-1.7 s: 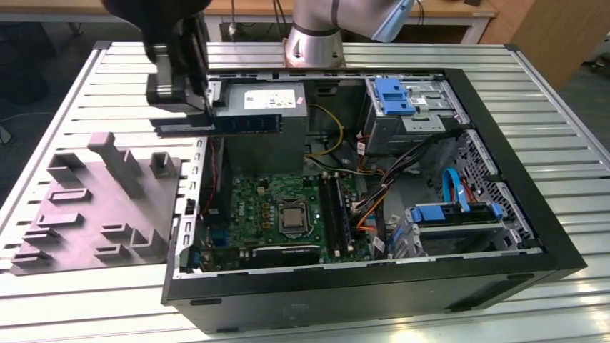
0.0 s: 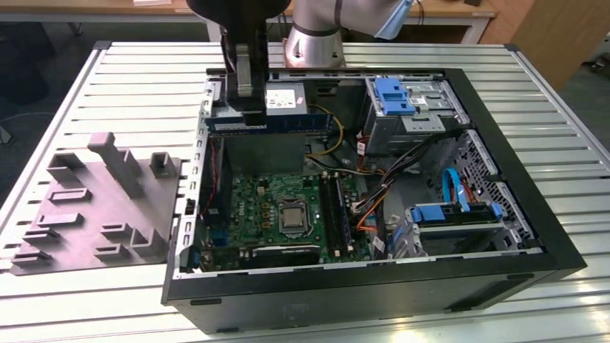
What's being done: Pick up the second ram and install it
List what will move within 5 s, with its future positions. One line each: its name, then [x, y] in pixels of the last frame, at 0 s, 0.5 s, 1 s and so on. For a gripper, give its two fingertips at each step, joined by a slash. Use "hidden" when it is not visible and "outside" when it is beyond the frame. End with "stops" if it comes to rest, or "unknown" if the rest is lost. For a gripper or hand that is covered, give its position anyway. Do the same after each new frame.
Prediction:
blue RAM stick: [269, 124] [269, 125] [273, 127] [277, 130] [281, 135] [285, 140] [289, 145] [292, 150] [293, 154] [294, 158] [295, 162]
gripper: [258, 132]/[258, 133] [258, 132]/[258, 133] [260, 135]/[260, 137] [268, 137]/[268, 139] [276, 140]/[276, 142] [280, 145]/[280, 146] [282, 150]/[282, 151] [284, 157]/[284, 158] [286, 161]/[286, 162] [287, 165]/[287, 166] [288, 168]/[288, 169]

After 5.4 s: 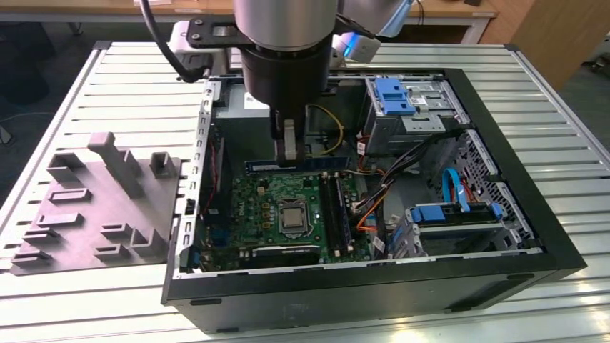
blue RAM stick: [296, 165] [298, 168] [300, 171] [300, 173] stops

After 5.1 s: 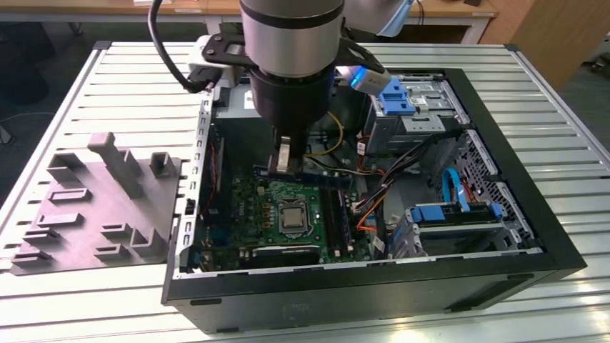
blue RAM stick: [302, 177] [303, 179] [303, 181] [303, 182] [303, 184] [303, 185] stops

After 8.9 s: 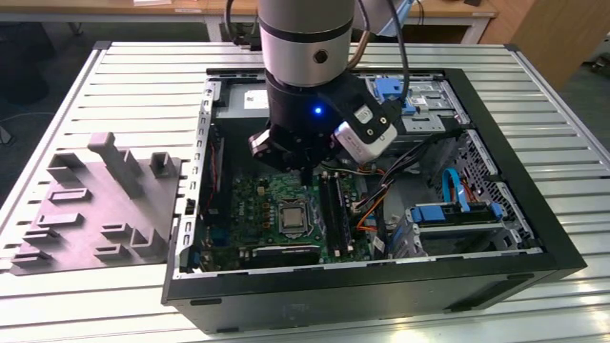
blue RAM stick: [309, 189] [309, 189] [308, 189] [308, 189] [308, 190] [308, 190] [309, 190] [314, 190] [320, 190] stops
gripper: [308, 186]/[307, 186] [310, 185]/[309, 186] [310, 186]/[309, 186] [310, 187]/[309, 187] [310, 187]/[309, 187] [310, 187]/[309, 187] [311, 187]/[310, 187] [316, 187]/[315, 187] [321, 186]/[320, 186] stops

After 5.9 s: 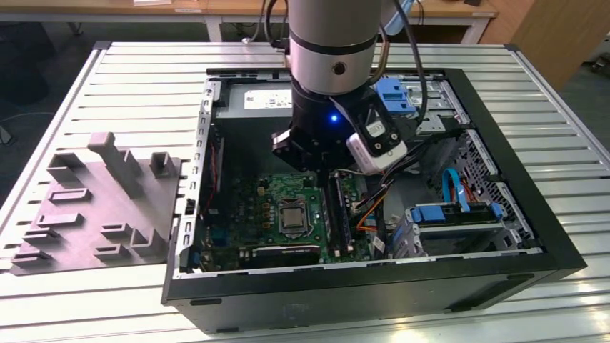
blue RAM stick: [324, 191] [326, 193] [329, 195] [331, 197] [333, 198] stops
gripper: [325, 188]/[323, 188] [324, 190]/[323, 190] [328, 191]/[327, 191] [332, 193]/[331, 193] stops

